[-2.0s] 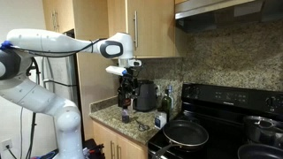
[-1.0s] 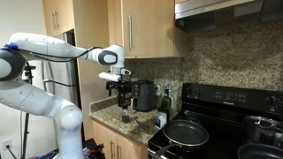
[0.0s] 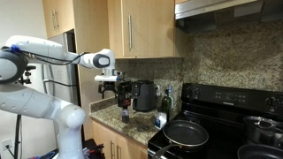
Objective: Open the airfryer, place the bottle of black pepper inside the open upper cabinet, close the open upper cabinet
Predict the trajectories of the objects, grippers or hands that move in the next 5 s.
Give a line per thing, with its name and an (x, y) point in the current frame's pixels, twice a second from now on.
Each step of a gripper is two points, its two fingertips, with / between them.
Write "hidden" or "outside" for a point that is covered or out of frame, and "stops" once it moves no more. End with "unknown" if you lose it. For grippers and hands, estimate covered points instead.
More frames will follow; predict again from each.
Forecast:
gripper: (116, 98)/(104, 98) (119, 84)/(109, 85) (119, 92)/(109, 92) (125, 94)/(116, 94) (127, 96)/(118, 96) (133, 100)/(125, 99) (133, 100)/(126, 99) (135, 99)/(128, 98) (135, 100)/(128, 98) (135, 97)/(129, 95) (137, 91)/(131, 90)

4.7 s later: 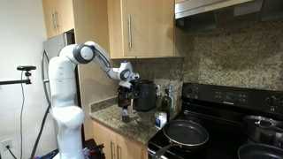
black air fryer basket: (141, 102) (141, 102) (141, 102) (141, 102) (141, 102) (141, 102) (140, 103) (137, 105) (135, 106) stops
gripper: (138, 94)/(132, 92) (135, 92)/(128, 91) (134, 94)/(127, 93) (134, 107)/(127, 105) (134, 102)/(128, 101) (135, 102)/(130, 101) (135, 102)/(133, 102) (127, 104)/(125, 103) (126, 105)/(124, 105) (127, 109)/(123, 108) (123, 98)/(118, 97)

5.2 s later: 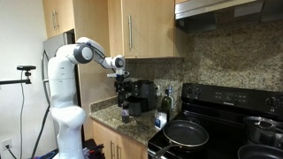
black pepper bottle: (125, 115) (125, 115) (125, 115) (125, 115) (125, 115) (125, 115) (125, 115) (125, 115) (125, 108) (125, 99) (124, 90)
gripper: (122, 93)/(117, 92) (124, 91)/(119, 90) (124, 97)/(122, 96) (124, 98)/(123, 97) (126, 100)/(126, 98) (125, 101)/(126, 99) (125, 105)/(126, 103) (124, 110)/(125, 108) (125, 110)/(125, 109) (126, 100)/(126, 99) (122, 85)/(121, 84)

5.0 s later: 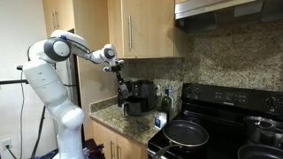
black pepper bottle: (124, 90) (125, 78) (126, 67) (133, 57) hidden hidden hidden hidden hidden hidden hidden
gripper: (122, 85)/(121, 84) (123, 72)/(124, 70) (123, 63)/(124, 62) (130, 53)/(132, 51) (130, 38)/(131, 34) (131, 41)/(133, 37) (132, 38)/(135, 34) (136, 42)/(138, 38) (141, 43)/(143, 38) (143, 44)/(145, 40) (146, 48)/(148, 44)

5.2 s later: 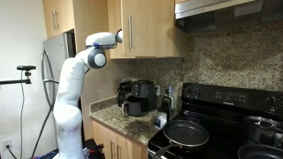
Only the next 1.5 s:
gripper: (147, 51)/(149, 46) (144, 50)/(148, 43) (126, 45)/(134, 40) (100, 36)/(110, 35)

